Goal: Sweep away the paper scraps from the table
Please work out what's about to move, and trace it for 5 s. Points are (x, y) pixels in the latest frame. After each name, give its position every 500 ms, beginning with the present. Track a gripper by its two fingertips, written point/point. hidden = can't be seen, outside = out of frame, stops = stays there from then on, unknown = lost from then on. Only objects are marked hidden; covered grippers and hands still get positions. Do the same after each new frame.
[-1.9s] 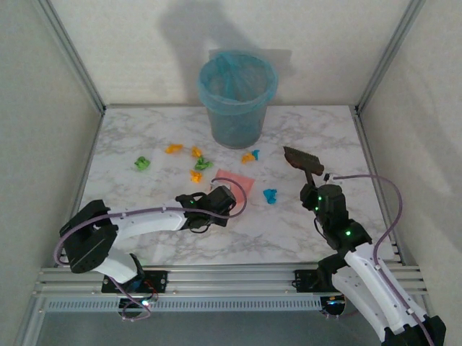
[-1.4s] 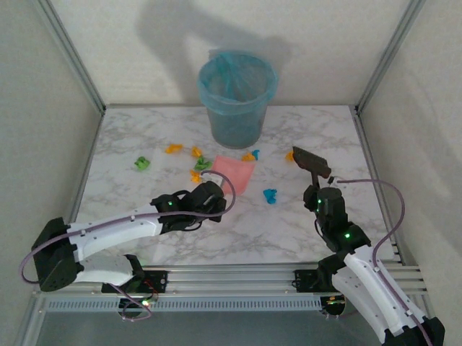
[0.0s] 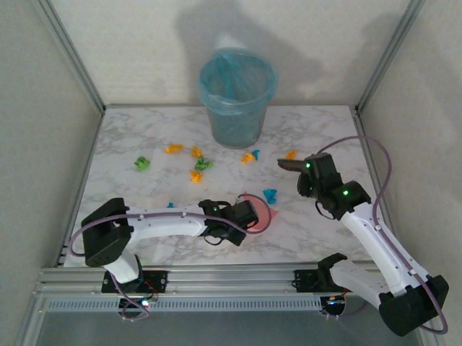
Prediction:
pink dustpan: (256, 212) (254, 208) (252, 204) (251, 202) (251, 201) (255, 198) (262, 193) (267, 188) stops
dark brown hand brush: (295, 167) (289, 177) (283, 187) (295, 178) (317, 154) (311, 149) (301, 154) (293, 164) (288, 172) (298, 167) (308, 159)
blue paper scrap: (270, 195) (266, 200) (262, 204) (258, 206) (256, 205) (260, 202) (267, 197) (272, 191) (272, 188) (271, 188) (269, 193)
orange paper scrap: (290, 155) (290, 155) (290, 155) (290, 155) (290, 155) (290, 155) (288, 159) (281, 169) hidden (289, 170) (290, 169)
robot's left gripper: (235, 229)/(240, 232) (242, 226)/(247, 229) (239, 220)/(244, 223) (233, 220)/(238, 223) (234, 218)/(239, 220) (236, 217)/(241, 219) (246, 212)/(251, 214) (252, 204)/(257, 206) stops
robot's right gripper: (304, 181)/(313, 182) (295, 199)/(304, 199) (286, 212)/(295, 211) (299, 203)/(308, 203) (319, 169)/(328, 172) (313, 153)/(320, 155) (307, 162)/(315, 164) (299, 172)/(307, 174) (288, 190)/(297, 190) (303, 182)/(311, 183) (310, 174)/(319, 176)

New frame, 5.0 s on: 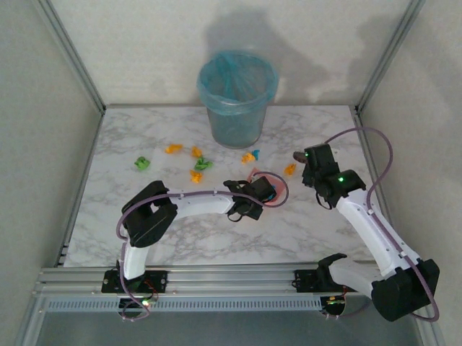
pink dustpan: (266, 186) (272, 185) (273, 185) (274, 185) (266, 170) (258, 156) (250, 141) (253, 136) (260, 133) (275, 126) (266, 102)
dark brown hand brush: (308, 159) (310, 163) (301, 171) (290, 179) (292, 173) (294, 167) (295, 161) (296, 159) (296, 160) stops
blue paper scrap: (269, 193) (273, 193) (274, 191) (275, 190) (265, 176) (255, 162) (245, 148) hidden hidden hidden (261, 110)
orange paper scrap: (290, 169) (290, 169) (287, 178) (284, 187) (268, 167) (253, 146) (238, 126) (237, 128) hidden hidden hidden
robot's left gripper: (249, 204)/(254, 207) (253, 202)/(258, 205) (257, 199)/(262, 201) (255, 198)/(260, 201) (250, 200)/(254, 202) (243, 192)/(248, 194) (237, 165)/(242, 166) (239, 159)/(245, 160) (246, 159)/(251, 160) (261, 149)/(267, 151) (250, 125)/(256, 126)
robot's right gripper: (313, 173)/(321, 175) (313, 175)/(321, 177) (301, 182)/(309, 183) (294, 192)/(303, 193) (301, 188)/(309, 189) (305, 184)/(313, 186) (300, 188)/(308, 189) stops

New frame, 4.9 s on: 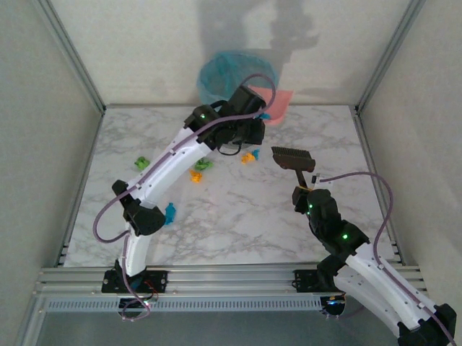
pink dustpan: (267, 107) (260, 84) (258, 64) (252, 59) (246, 58) (251, 54) (247, 75) (229, 134) (217, 176) (219, 187) (226, 185)
dark brown hand brush: (295, 162) (294, 163) (293, 163) (293, 163) (292, 164) (292, 165) (293, 167) (296, 169) (291, 167) (278, 157) (271, 152)
blue paper scrap: (262, 115) (254, 91) hidden hidden hidden hidden hidden hidden hidden hidden hidden
orange paper scrap: hidden hidden (246, 71) (242, 68) (236, 68) hidden hidden hidden hidden hidden hidden
robot's left gripper: (253, 131)/(259, 131) (245, 103)/(250, 102) (255, 85)/(258, 82) (251, 91)/(252, 86) (244, 79)/(243, 74) (243, 82)/(243, 78) (259, 86)/(261, 83) (222, 152)/(226, 152) (202, 204)/(207, 204) (206, 209)/(211, 210) (214, 204)/(218, 205)
robot's right gripper: (299, 188)/(306, 189) (298, 187)/(305, 189) (297, 188)/(305, 189) (296, 188)/(304, 189) (296, 188)/(304, 189) (296, 188)/(303, 189) (296, 190)/(304, 192) (302, 191)/(309, 193) (297, 182)/(304, 185) (284, 166)/(291, 169) (277, 163)/(284, 165)

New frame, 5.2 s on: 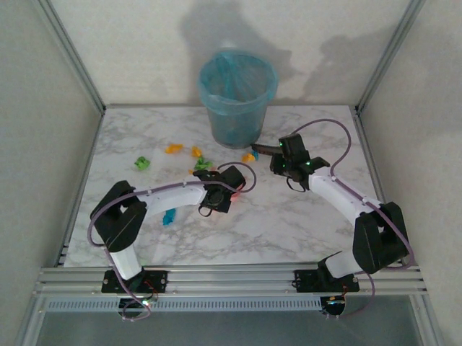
pink dustpan: (227, 184) (229, 181) (227, 182) (227, 185) (223, 187) (216, 179) (205, 182) (192, 192) (185, 197) (187, 197) (193, 197)
dark brown hand brush: (270, 151) (258, 158) (252, 176) (263, 172) (251, 185) (256, 173) (243, 165) (218, 161) (204, 161) (205, 168) (208, 181)
orange paper scrap: (248, 158) (243, 164) hidden hidden hidden (215, 179) hidden hidden hidden hidden hidden
small blue paper scrap: (256, 154) hidden hidden (243, 177) hidden (226, 176) (218, 181) (205, 190) (198, 195) hidden hidden
orange paper scrap: (194, 174) (194, 174) (194, 174) (194, 174) (194, 174) hidden hidden hidden (196, 177) (197, 181) (203, 187)
robot's left gripper: (214, 201)/(219, 203) (217, 198)/(222, 200) (215, 200)/(220, 202) (215, 203)/(219, 204) (213, 203)/(218, 204) (209, 199)/(214, 200) (184, 202)/(190, 202) (177, 213)/(182, 212) (181, 221)/(186, 220) (183, 219)/(188, 218) (186, 218)/(191, 217)
robot's right gripper: (275, 163)/(282, 165) (265, 169)/(272, 170) (262, 188)/(269, 189) (273, 185)/(280, 186) (266, 198)/(273, 197) (275, 195)/(283, 196) (245, 174)/(253, 174) (221, 165)/(228, 164) (216, 167)/(224, 166) (218, 176)/(225, 175) (226, 189)/(233, 188)

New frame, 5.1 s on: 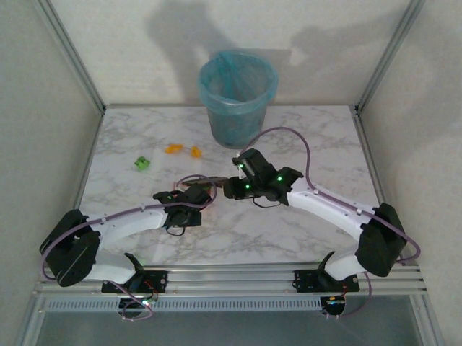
pink dustpan: (193, 197) (205, 195) (210, 192) (213, 190) (214, 188) (214, 187) (215, 185) (220, 174) (229, 154) (240, 133) (257, 113)
dark brown hand brush: (208, 182) (225, 172) (252, 173) (252, 172) (243, 172) (245, 177) (259, 173) (274, 169) (281, 170) (287, 171) (287, 171)
green paper scrap: hidden (217, 182) (223, 178) (226, 177) (226, 177) hidden (226, 183) (231, 174) (239, 154) (249, 134) (269, 111)
orange paper scrap: (204, 188) hidden hidden hidden hidden hidden hidden hidden hidden (236, 137) hidden
robot's left gripper: (187, 217)/(192, 217) (196, 215)/(201, 215) (203, 212)/(207, 212) (205, 210)/(210, 210) (206, 208)/(211, 209) (206, 206)/(211, 207) (205, 206)/(210, 207) (207, 199)/(212, 200) (211, 181)/(216, 181) (228, 161)/(233, 161) (253, 135)/(259, 135)
robot's right gripper: (226, 190)/(233, 189) (242, 183)/(249, 183) (270, 187)/(277, 188) (261, 180)/(269, 180) (253, 184)/(261, 184) (256, 193)/(264, 193) (266, 183)/(274, 184) (289, 190)/(296, 192) stops

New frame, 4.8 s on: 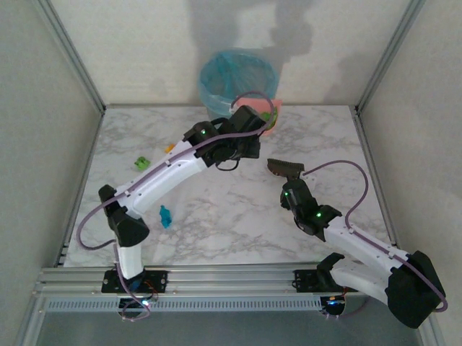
pink dustpan: (258, 118) (257, 102) (256, 83) (256, 77) (251, 72) (253, 69) (261, 68) (269, 67) (241, 81) (190, 105) (149, 125)
dark brown hand brush: (287, 171) (287, 170) (287, 170) (287, 171) (287, 170) (286, 170) (286, 170) (286, 170) (281, 169) (272, 168) (266, 167)
green paper scrap: (269, 118) (269, 98) (264, 75) (247, 74) hidden hidden hidden hidden hidden hidden hidden
orange paper scrap: hidden (259, 102) (256, 86) (250, 80) (244, 77) hidden hidden hidden hidden hidden hidden
robot's left gripper: (247, 144)/(253, 144) (250, 126)/(255, 126) (251, 107)/(255, 105) (248, 99)/(251, 95) (244, 91)/(245, 87) (237, 92)/(236, 87) (234, 86)/(233, 82) (258, 93)/(259, 90) (249, 117)/(252, 116) (193, 146)/(198, 146) (149, 166)/(155, 165)
robot's right gripper: (288, 190)/(295, 193) (288, 190)/(296, 192) (288, 190)/(296, 192) (288, 191)/(295, 193) (287, 191)/(294, 193) (287, 190)/(294, 192) (287, 190)/(294, 192) (287, 190)/(294, 192) (287, 190)/(294, 192) (286, 190)/(293, 191) (267, 193)/(273, 193)

